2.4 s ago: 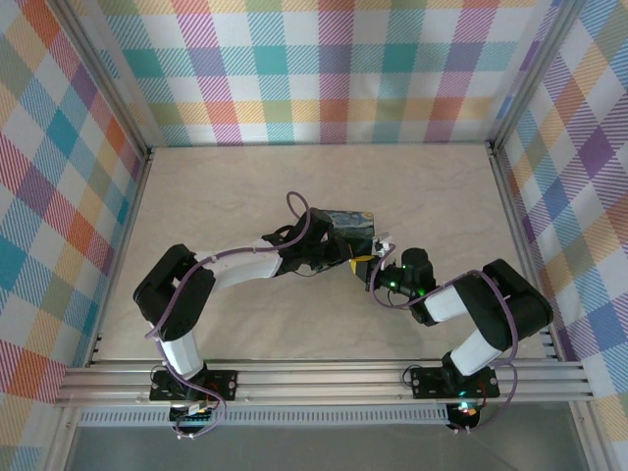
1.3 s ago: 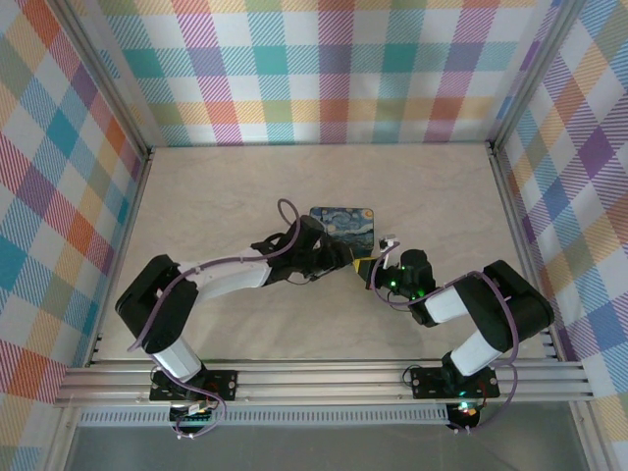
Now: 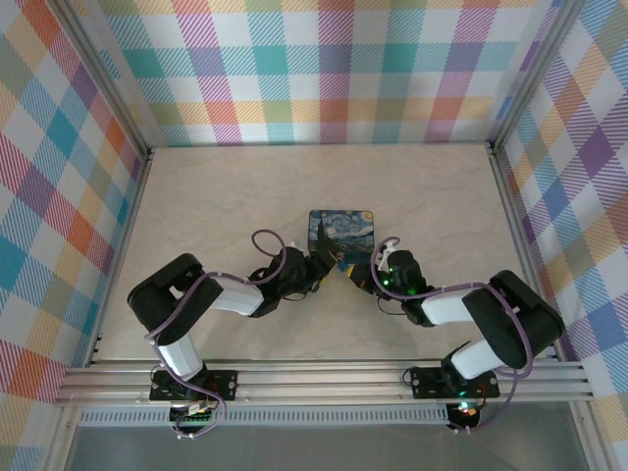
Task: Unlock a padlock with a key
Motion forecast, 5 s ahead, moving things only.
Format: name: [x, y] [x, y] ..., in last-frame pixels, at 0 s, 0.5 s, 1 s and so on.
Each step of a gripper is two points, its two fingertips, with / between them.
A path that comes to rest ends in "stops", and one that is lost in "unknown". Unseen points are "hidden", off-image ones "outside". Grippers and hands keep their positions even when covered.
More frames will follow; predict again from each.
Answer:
robot's left gripper: [330, 267]/[337, 257] [337, 268]/[343, 258] [345, 261]/[348, 256] [346, 259]/[348, 257] [345, 260]/[346, 258] [343, 260]/[344, 259] stops
robot's right gripper: [351, 269]/[351, 269] [351, 269]/[351, 269] [350, 269]/[351, 269] [353, 266]/[359, 269] [360, 250]/[386, 251] [357, 266]/[385, 246] [350, 296]/[366, 263] [351, 296]/[361, 272] [349, 283]/[355, 269] [347, 276]/[351, 267] [350, 270]/[350, 270]

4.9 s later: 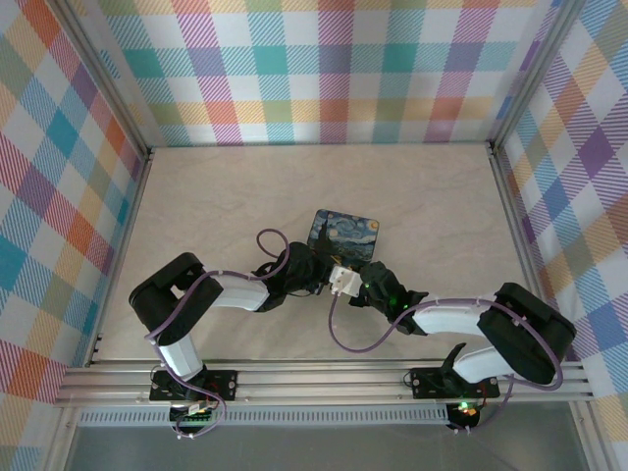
robot's left gripper: [340, 262]/[341, 261] [339, 258]/[339, 257] [338, 258]/[339, 257] [334, 260]/[337, 255] [304, 255]/[313, 247] [288, 250]/[302, 238] [295, 233]/[317, 220] [302, 243]/[324, 233] [301, 253]/[322, 242] [292, 260]/[314, 249] [306, 237]/[325, 228]
robot's right gripper: [349, 271]/[350, 269] [347, 266]/[347, 266] [347, 267]/[347, 267] [342, 270]/[342, 270] [348, 280]/[348, 280] [349, 284]/[349, 284] [346, 284]/[356, 286] [350, 271]/[365, 275] [347, 252]/[363, 255] [347, 252]/[363, 251] [343, 263]/[359, 261]

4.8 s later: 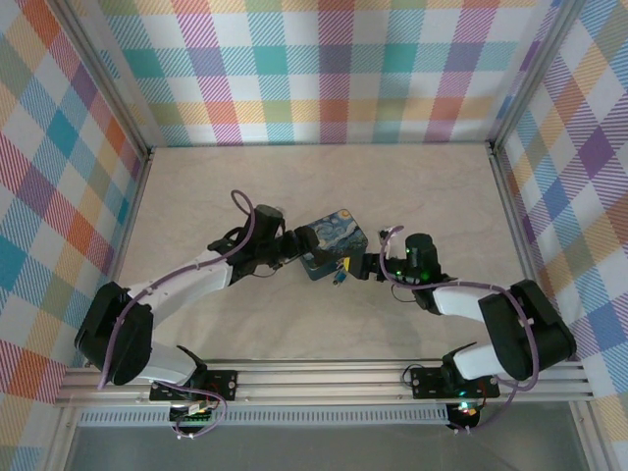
small blue padlock: [341, 275] [339, 275] [339, 275] [338, 275] [338, 276] [336, 276] [336, 275] [338, 273] [340, 271] [349, 269] [362, 266]
small silver key: [336, 283] [336, 283] [335, 283] [335, 283] [334, 284] [332, 283] [331, 283] [333, 281] [336, 279] [344, 277] [356, 274]
robot's left gripper: [295, 246]/[316, 237] [319, 237]/[338, 229] [321, 240]/[340, 231] [322, 239]/[340, 230] [322, 239]/[340, 230] [321, 238]/[340, 230] [320, 238]/[339, 229] [319, 238]/[338, 230] [319, 239]/[338, 231] [319, 240]/[338, 231] [310, 240]/[332, 230]
robot's right gripper: [347, 258]/[363, 256] [339, 267]/[355, 266] [336, 264]/[349, 263] [333, 265]/[344, 264] [335, 265]/[342, 265] [337, 266]/[341, 265] [339, 266]/[340, 266] [343, 268]/[343, 268] [347, 265]/[347, 265] [356, 255]/[356, 255] [370, 260]/[370, 260]

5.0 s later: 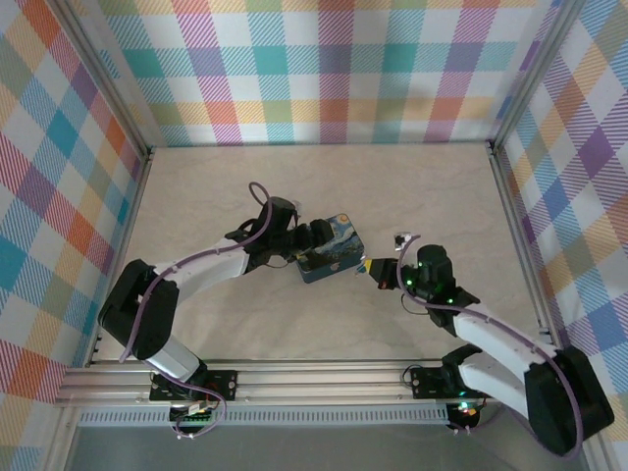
small blue padlock: [362, 266] [369, 283] [375, 283] [375, 299] [369, 318] [363, 324] [357, 322] stops
small silver key: [356, 274] [364, 290] [370, 291] [370, 309] [364, 328] [357, 333] stops
robot's left gripper: [310, 240]/[332, 230] [284, 244]/[309, 234] [253, 241]/[282, 230] [250, 244]/[279, 235] [250, 246]/[280, 236] [252, 249]/[282, 239] [252, 249]/[282, 239] [253, 249]/[282, 239] [253, 249]/[282, 239] [252, 249]/[282, 239] [247, 244]/[278, 235]
robot's right gripper: [370, 260]/[370, 260] [377, 274]/[377, 274] [383, 275]/[383, 275] [383, 290]/[383, 290] [374, 311]/[374, 311] [368, 315]/[368, 315] [361, 313]/[361, 313] [359, 312]/[360, 312] [359, 310]/[362, 311] [363, 304]/[370, 306] [363, 276]/[377, 275]

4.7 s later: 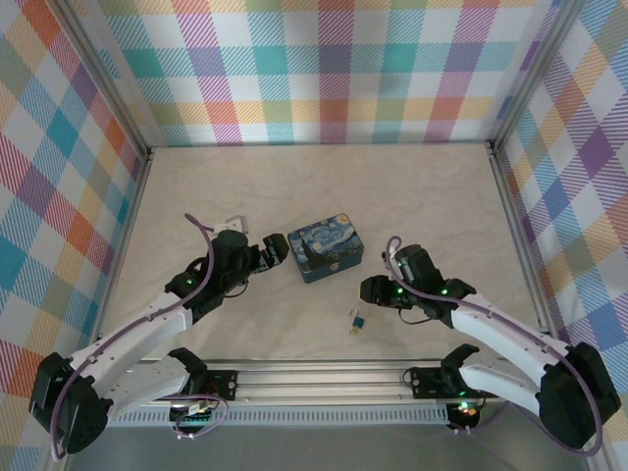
robot's left gripper: [251, 246]/[281, 237] [246, 243]/[277, 235] [245, 244]/[276, 236] [246, 243]/[277, 235] [245, 241]/[277, 233] [247, 242]/[279, 235] [242, 238]/[276, 231] [219, 217]/[258, 215] [203, 218]/[241, 218] [190, 232]/[227, 230] [195, 230]/[230, 229]
robot's right gripper: [362, 289]/[372, 290] [364, 267]/[381, 264] [385, 241]/[420, 235] [411, 238]/[447, 238] [420, 233]/[454, 236] [414, 232]/[447, 232] [420, 222]/[452, 223] stops

